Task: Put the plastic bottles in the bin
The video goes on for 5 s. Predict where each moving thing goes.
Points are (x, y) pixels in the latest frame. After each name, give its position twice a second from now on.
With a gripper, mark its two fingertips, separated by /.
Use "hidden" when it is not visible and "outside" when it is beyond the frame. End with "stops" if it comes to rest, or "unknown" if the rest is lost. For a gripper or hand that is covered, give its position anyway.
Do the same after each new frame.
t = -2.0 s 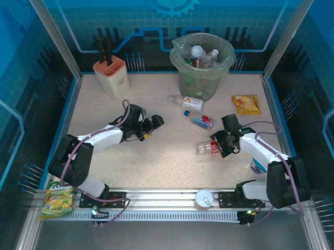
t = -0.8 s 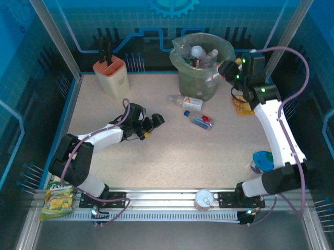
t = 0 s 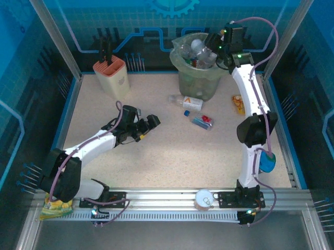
clear bottle with red label and yellow cap: (210, 49) (203, 52) stops
small bottle with blue cap: (199, 120) (199, 120) (199, 120) (199, 120) (199, 120) (199, 120) (199, 120) (196, 115) (200, 71) (210, 47) (216, 47)
robot's right gripper: (209, 40)/(218, 45) (199, 47)/(215, 55) (202, 43)/(219, 49) (206, 49)/(227, 46) (202, 104)/(218, 94) (198, 123)/(210, 111) (197, 127)/(207, 116) (197, 125)/(203, 118) (194, 86)/(200, 81) (208, 45)/(217, 44) (209, 51)/(222, 48)

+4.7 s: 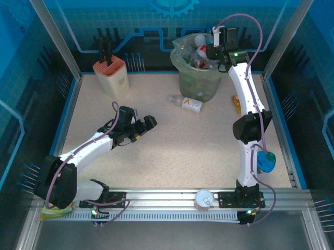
small bottle with blue cap: (213, 45) (217, 48) (219, 50) (220, 52) (221, 53) (221, 53) (221, 53) (221, 53) (221, 53) (223, 53) (223, 51)
clear bottle with white label: (186, 103) (186, 103) (186, 103) (186, 103) (186, 103) hidden hidden hidden hidden (197, 52) (200, 51)
robot's left gripper: (142, 133)/(155, 124) (142, 134)/(155, 125) (142, 134)/(155, 125) (139, 133)/(151, 123) (131, 134)/(143, 123) stops
robot's right gripper: (209, 50)/(217, 48) (208, 52)/(226, 49) (205, 45)/(225, 39) (175, 89)/(186, 72) (175, 110)/(179, 95) (178, 110)/(180, 97) (175, 107)/(177, 97) (164, 76)/(169, 64) (174, 47)/(180, 35) (184, 52)/(192, 38) (182, 53)/(195, 35)

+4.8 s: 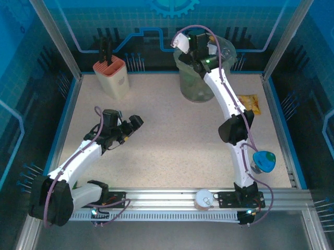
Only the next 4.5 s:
small bottle with blue cap: (223, 53) (224, 50) (226, 47) (227, 45) (225, 46) stops
robot's left gripper: (130, 134)/(141, 122) (130, 134)/(141, 123) (130, 134)/(141, 123) (130, 134)/(141, 123) (115, 114)/(133, 108) (104, 122)/(123, 120) (108, 120)/(126, 120) (106, 118)/(124, 117) stops
robot's right gripper: (185, 53)/(196, 35) (182, 46)/(196, 31) (192, 45)/(204, 37) (196, 52)/(210, 43) (199, 49)/(219, 38) (209, 115)/(228, 110) (211, 122)/(228, 118) (217, 120)/(234, 117) (216, 117)/(233, 114) (216, 117)/(233, 114)

